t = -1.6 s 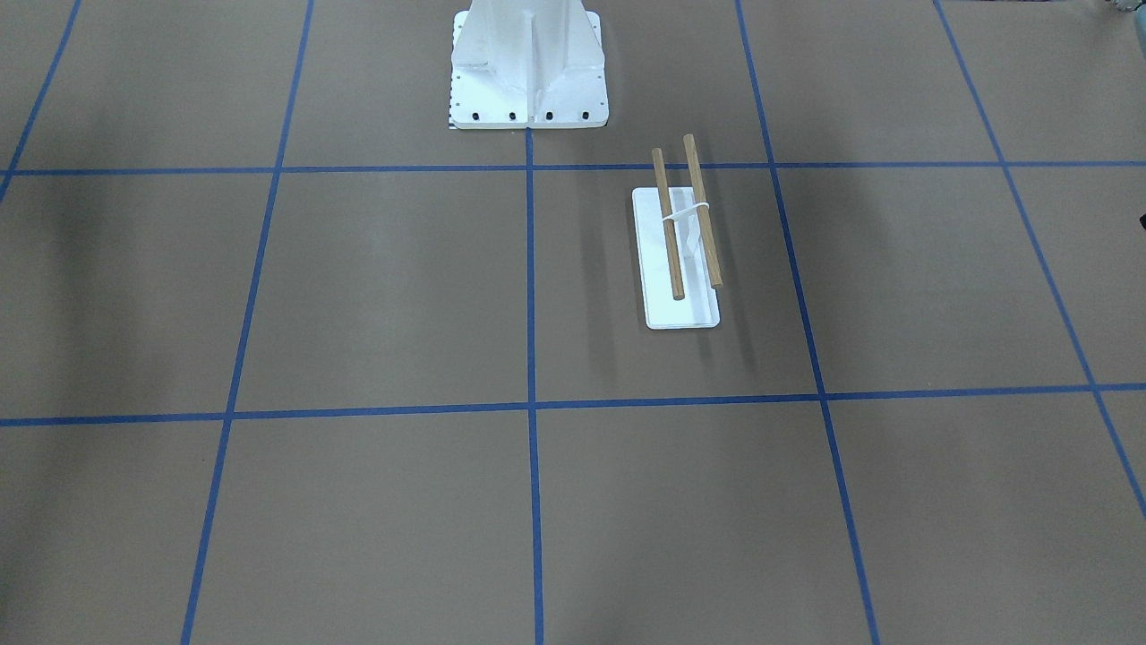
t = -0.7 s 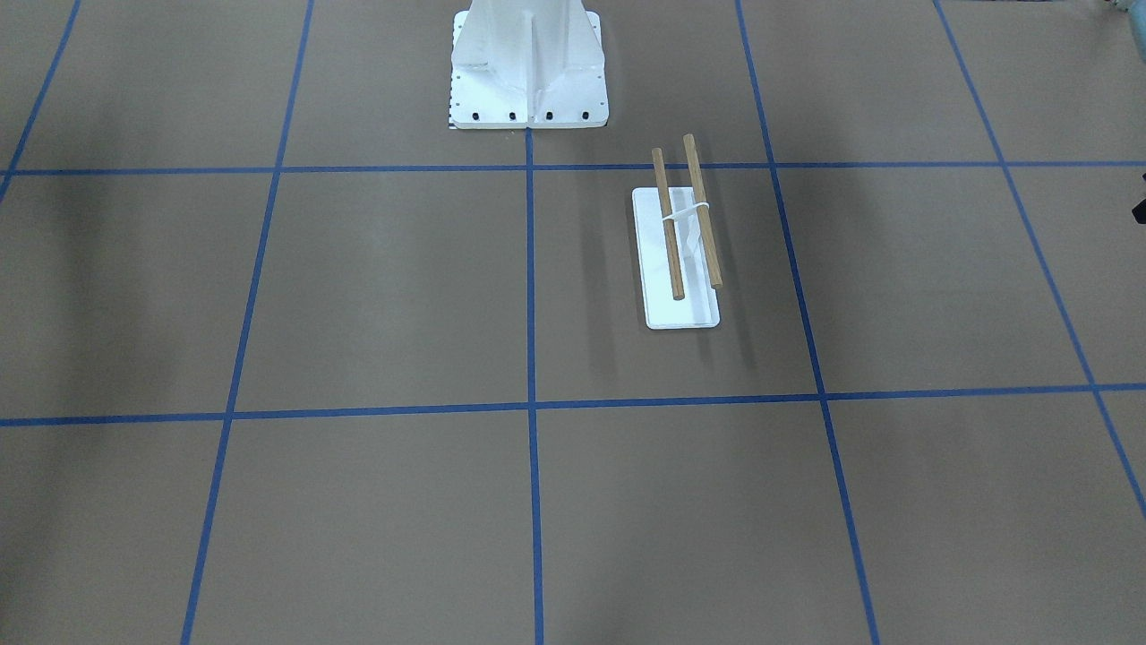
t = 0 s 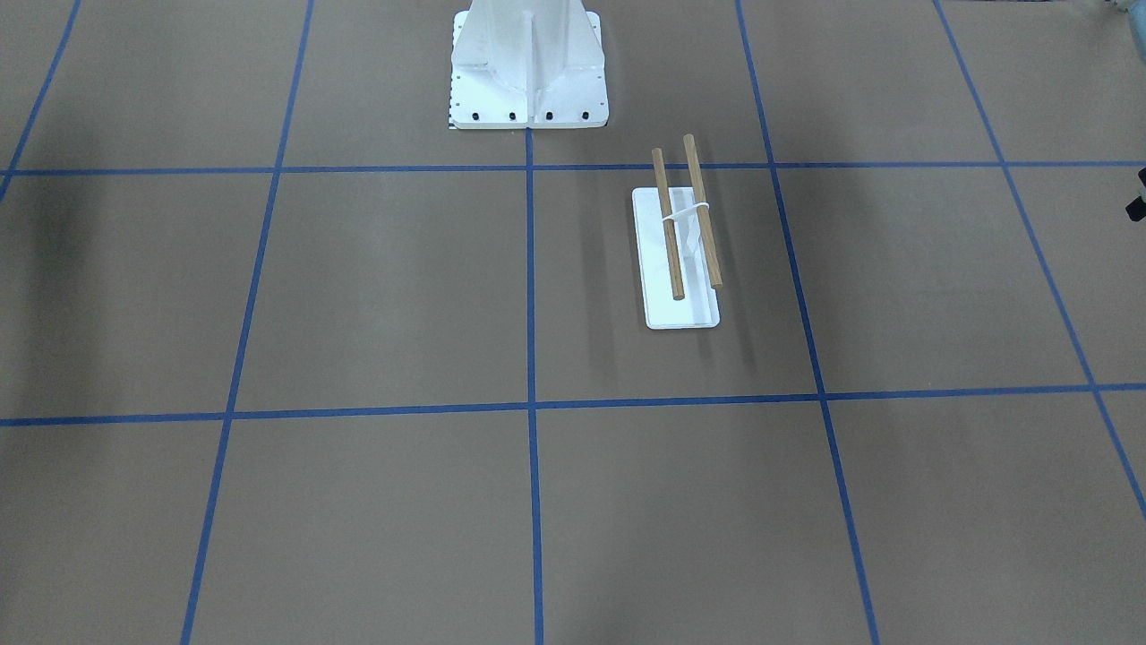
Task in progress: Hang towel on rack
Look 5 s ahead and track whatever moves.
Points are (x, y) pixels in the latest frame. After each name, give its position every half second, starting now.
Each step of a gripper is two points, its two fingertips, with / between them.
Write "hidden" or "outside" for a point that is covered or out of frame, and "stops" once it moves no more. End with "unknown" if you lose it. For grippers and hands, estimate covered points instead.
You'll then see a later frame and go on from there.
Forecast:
blue towel: hidden hidden hidden hidden hidden hidden hidden hidden (44, 378) (205, 335) (367, 292)
robot's left gripper: outside/(1132, 218) outside/(1129, 216) outside/(1128, 216) outside/(1128, 215) outside/(1129, 214) outside/(1129, 212) outside/(1122, 209) outside/(1096, 202) (1003, 268)/(950, 255) (877, 269)/(824, 265) (712, 213)/(664, 231)
robot's right gripper: outside outside outside outside outside outside outside outside outside (211, 269)/(209, 269) (380, 221)/(379, 221)

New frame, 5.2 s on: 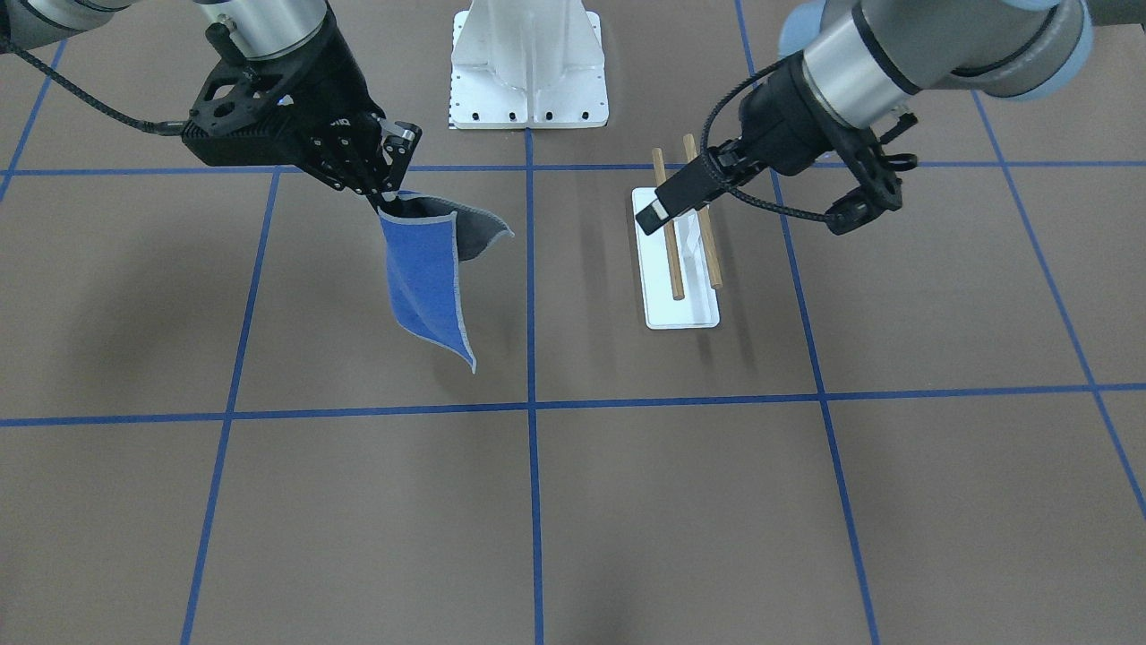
blue towel: (435, 274) (451, 267) (467, 260) (476, 250) (478, 240) (481, 237) (483, 234) (508, 232) (547, 230) (637, 212) (677, 219)
robot's left gripper: (648, 193)/(607, 218) (553, 161)/(524, 193) (527, 161)/(498, 190) (525, 162)/(497, 191) (525, 167)/(497, 196) (516, 179)/(495, 200) (500, 191)/(500, 191) (503, 191)/(503, 191) (555, 195)/(555, 195) (653, 181)/(653, 181) (725, 215)/(725, 215)
robot's right gripper: (410, 215)/(409, 215) (435, 212)/(433, 212) (446, 202)/(445, 202) (454, 192)/(453, 192) (458, 175)/(457, 175) (465, 167)/(464, 167) (465, 168)/(464, 168) (460, 153)/(435, 154) (403, 115)/(331, 121) (363, 126)/(291, 131) (308, 151)/(233, 153)

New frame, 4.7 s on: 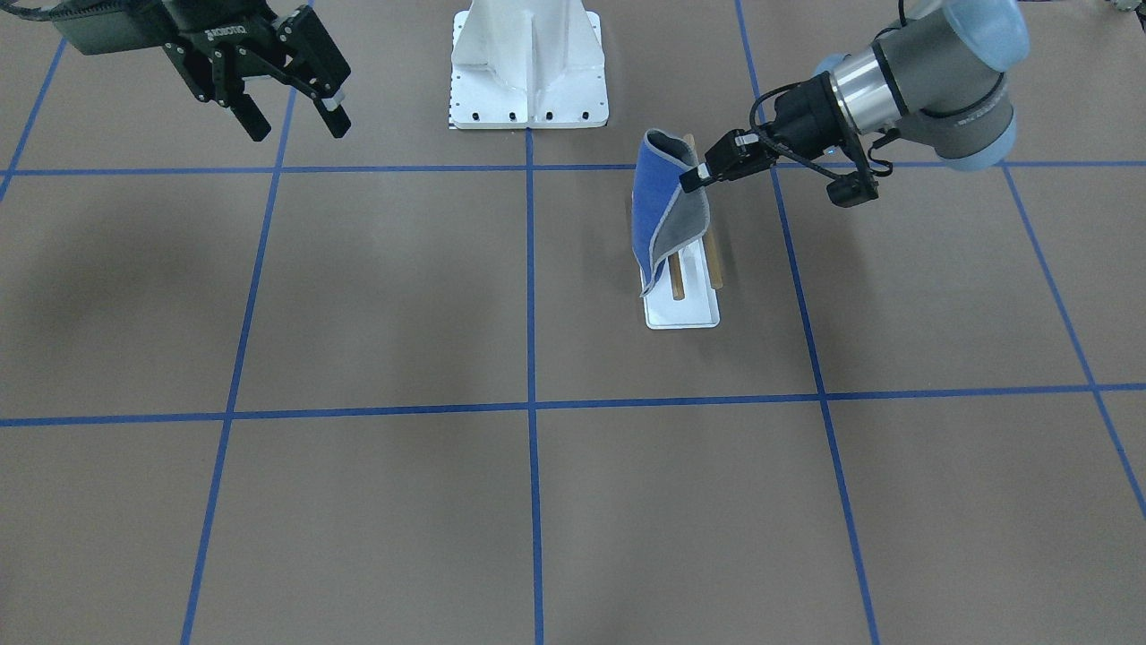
blue towel: (666, 206) (682, 225) (699, 244) (696, 253) stops
robot's left gripper: (683, 188)/(683, 187) (740, 225)/(739, 225) (768, 233)/(768, 233) (780, 232)/(779, 232) (791, 236)/(781, 238) (828, 236)/(810, 240) (982, 290)/(960, 280) outside/(1135, 301) outside outside outside
robot's right gripper: (344, 134)/(271, 138) (300, 155)/(224, 156) (275, 165)/(198, 165) (235, 179)/(154, 177) (221, 184)/(139, 182) (205, 186)/(123, 183) (109, 200)/(18, 197) outside outside outside outside

